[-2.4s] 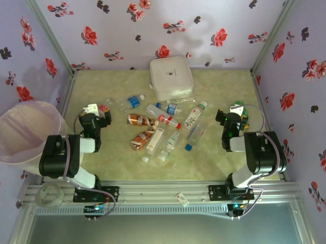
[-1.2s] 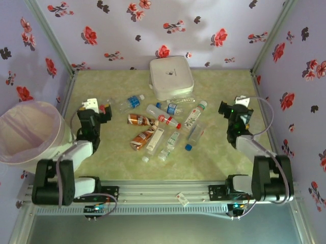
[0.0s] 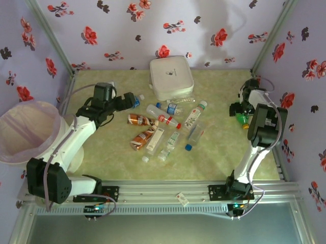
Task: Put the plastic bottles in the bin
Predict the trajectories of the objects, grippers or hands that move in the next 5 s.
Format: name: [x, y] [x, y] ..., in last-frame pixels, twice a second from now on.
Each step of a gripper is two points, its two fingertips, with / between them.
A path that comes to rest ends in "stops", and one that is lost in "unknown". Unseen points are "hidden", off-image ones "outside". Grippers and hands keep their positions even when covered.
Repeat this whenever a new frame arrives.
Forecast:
green bottle with yellow cap: [241, 114] [241, 114] [233, 112] [195, 105] [179, 108] [175, 108] [177, 105] [169, 86] [105, 80] [43, 102] hidden
robot's left gripper: [115, 103]/[131, 98] [115, 102]/[132, 97] [120, 100]/[135, 93] [155, 98]/[164, 93] [168, 105]/[177, 101] [173, 102]/[180, 99] [175, 100]/[180, 97] [169, 83]/[178, 82] [103, 66]/[115, 63] [19, 101]/[36, 92] [7, 113]/[22, 104]
robot's right gripper: [234, 116]/[249, 116] [235, 116]/[246, 116] [231, 111]/[241, 111] [190, 107]/[197, 105] [174, 112]/[178, 109] [170, 111]/[174, 108] [170, 112]/[176, 109] [198, 100]/[210, 101] [195, 105]/[210, 107] [187, 110]/[202, 111] [186, 112]/[201, 113]

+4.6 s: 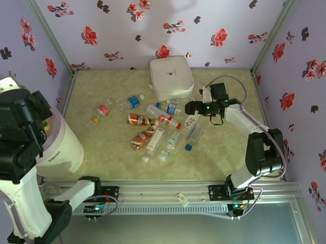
clear bottle with blue cap: [196, 135] [196, 135] [196, 135] [196, 135] [196, 135] [196, 135] [196, 135] [196, 135] [196, 135] [197, 137] [192, 127]
white bin with liner: [40, 138] [40, 138] [40, 138] [40, 138] [44, 136] [56, 125] [62, 118] stops
robot's left gripper: [14, 104]/[32, 95] [12, 119]/[25, 109] [31, 133]/[42, 124] [44, 140]/[53, 132] [48, 138]/[62, 125] [61, 123]/[75, 112] [60, 111]/[78, 101] [38, 102]/[62, 90] [112, 81]/[135, 82] [142, 91]/[160, 89] [163, 99]/[176, 92]
robot's right gripper: [187, 110]/[201, 111] [186, 113]/[201, 114] [187, 114]/[201, 114] [187, 115]/[201, 116] [187, 114]/[202, 115] [188, 114]/[203, 114] [194, 116]/[211, 118] [194, 132]/[210, 135] [187, 134]/[202, 139] [192, 139]/[203, 142] [189, 132]/[198, 131]

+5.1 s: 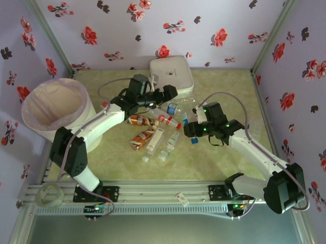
clear bottle with blue cap: [191, 125] [181, 112] [180, 111] [174, 100] [124, 64] [56, 74] [53, 100] [55, 109] hidden hidden hidden
robot's left gripper: [165, 100]/[177, 93] [171, 107]/[182, 100] [176, 105]/[182, 100] [170, 92]/[176, 89] [118, 55]/[124, 51] [42, 69]/[48, 62] [45, 96]/[52, 90] [61, 114]/[68, 109] [69, 123]/[76, 118] [72, 127]/[79, 123] [71, 130]/[83, 124]
robot's right gripper: [185, 130]/[194, 128] [176, 117]/[183, 115] [175, 116]/[182, 113] [183, 107]/[195, 104] [187, 113]/[200, 113] [188, 115]/[201, 116] [188, 115]/[202, 117] [189, 116]/[203, 117] [190, 116]/[204, 118] [192, 115]/[207, 117] [195, 115]/[210, 117]

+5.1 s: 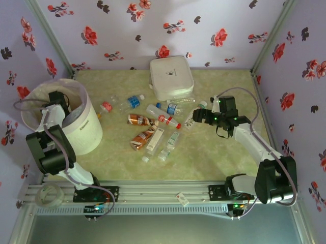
tea bottle with floral label: [194, 116] [194, 116] [194, 116] [193, 114] [193, 113] [194, 112] [185, 105] [175, 96] [168, 94] [165, 94] [138, 86]
robot's left gripper: [70, 131]/[84, 123] [65, 122]/[81, 113] [46, 106]/[67, 95] [66, 88]/[88, 81] [128, 94]/[146, 91] [135, 104]/[151, 99] [148, 102]/[161, 96] [162, 104]/[173, 99] [169, 101]/[178, 96] [170, 98]/[175, 95] [161, 89]/[168, 86]
robot's right gripper: [195, 115]/[210, 118] [198, 116]/[213, 120] [188, 121]/[202, 126] [186, 119]/[201, 125] [187, 121]/[200, 126] [190, 120]/[200, 123] [193, 117]/[203, 119] [177, 111]/[183, 110] [170, 108]/[174, 108] [169, 109]/[173, 109] [177, 109]/[184, 107]

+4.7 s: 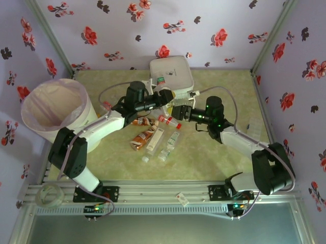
tea bottle with floral label: [164, 94] [120, 81] [76, 67] [55, 89] [54, 103] hidden hidden hidden hidden hidden hidden
robot's left gripper: [169, 98]/[174, 95] [145, 76]/[153, 74] [77, 70]/[85, 65] [50, 92]/[59, 85] [59, 118]/[69, 113] [66, 124]/[75, 119] [72, 128]/[81, 124] [76, 132]/[85, 127] [70, 127]/[88, 120] [49, 112]/[71, 104] [44, 94]/[71, 87]
robot's right gripper: [168, 110]/[174, 110] [180, 111]/[188, 109] [181, 115]/[191, 114] [182, 118]/[193, 117] [183, 119]/[194, 118] [182, 118]/[193, 117] [182, 118]/[193, 117] [183, 116]/[195, 116] [185, 115]/[196, 114] [183, 127]/[196, 130] [174, 133]/[187, 138]

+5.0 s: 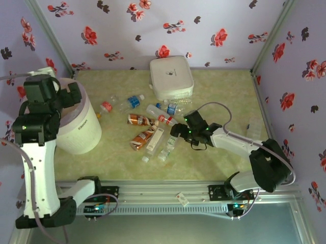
clear bottle with green-white label: [170, 145] [169, 146] [170, 146] [170, 146] [171, 146] [171, 147] [173, 137] [176, 124] [177, 109] [176, 104] [168, 105]
robot's left gripper: [43, 94]/[70, 87] [75, 81]/[101, 83] [92, 85]/[116, 90] [123, 94]/[144, 99] [129, 98]/[149, 102] [126, 96]/[146, 99] [120, 95]/[140, 98] [120, 95]/[140, 96] [138, 92]/[153, 88] [156, 93]/[168, 89] [160, 93]/[167, 91]
robot's right gripper: [174, 133]/[187, 138] [172, 132]/[186, 139] [173, 133]/[185, 139] [179, 132]/[193, 137] [185, 144]/[193, 130] [181, 150]/[180, 133] [179, 147]/[177, 133] [182, 143]/[181, 132] [187, 121]/[195, 114] [173, 115]/[182, 112] [166, 116]/[175, 113]

